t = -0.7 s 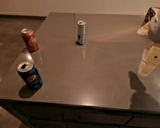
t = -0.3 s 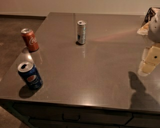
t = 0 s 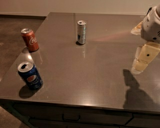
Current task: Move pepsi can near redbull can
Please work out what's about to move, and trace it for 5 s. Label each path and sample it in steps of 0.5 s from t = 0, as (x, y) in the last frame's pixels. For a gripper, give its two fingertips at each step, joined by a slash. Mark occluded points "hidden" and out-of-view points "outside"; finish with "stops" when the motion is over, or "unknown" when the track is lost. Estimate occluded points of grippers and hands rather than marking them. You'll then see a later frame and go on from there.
blue pepsi can: (30, 75) (30, 75) (30, 75) (30, 75) (30, 75) (30, 75) (30, 75) (30, 75) (31, 73) (35, 66) (52, 54)
robot gripper: (135, 72)/(132, 32) (117, 73)/(114, 35) (95, 78)/(94, 40) (74, 84)/(75, 46) (56, 88)/(61, 50) (39, 90)/(49, 53) (28, 89)/(40, 54) (24, 86)/(34, 57) (23, 80)/(31, 58) (27, 71)/(34, 56) (46, 57)/(51, 45)

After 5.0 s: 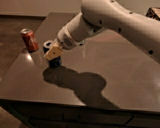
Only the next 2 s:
blue pepsi can: (52, 54) (73, 46) (87, 42) (95, 41) (96, 38)
robot gripper: (46, 57)/(51, 45) (67, 48)/(70, 38) (82, 44)/(83, 34) (90, 41)/(91, 32) (90, 39)/(92, 30)

